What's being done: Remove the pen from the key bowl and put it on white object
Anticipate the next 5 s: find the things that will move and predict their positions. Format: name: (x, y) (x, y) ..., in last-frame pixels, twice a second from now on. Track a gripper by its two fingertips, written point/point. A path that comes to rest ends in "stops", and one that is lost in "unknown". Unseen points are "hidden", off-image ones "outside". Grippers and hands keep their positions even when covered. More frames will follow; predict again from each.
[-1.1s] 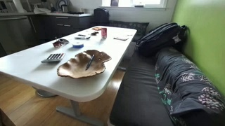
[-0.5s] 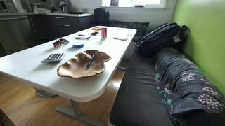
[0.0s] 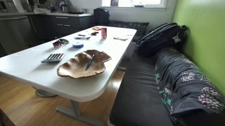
black pen: (90, 62) (90, 62) (90, 62) (90, 62) (90, 62) (90, 62) (90, 62) (90, 62) (90, 62) (88, 56) (83, 41)
gripper: (42, 4)/(32, 5) (65, 29)/(52, 27) (69, 29)/(56, 27) (77, 44)/(62, 43) (82, 50)/(67, 50) (91, 50)/(76, 50) (95, 60)/(80, 60) (95, 63)/(84, 63) (92, 65)/(86, 64) (90, 62)/(88, 62) (85, 42)/(83, 42)

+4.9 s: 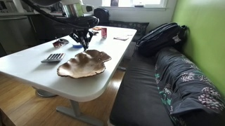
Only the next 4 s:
black pen: (86, 45) (75, 30) (75, 29) (75, 30) (76, 36) (78, 41) (78, 39) (77, 40) (78, 41)
gripper: (87, 48)/(85, 48) (75, 32)/(73, 32) (76, 31)/(74, 32) (76, 32)/(74, 32) (76, 38)/(74, 38) (79, 42)/(78, 42) (79, 40)/(78, 40) (78, 41)/(77, 41) (78, 42)/(77, 42)

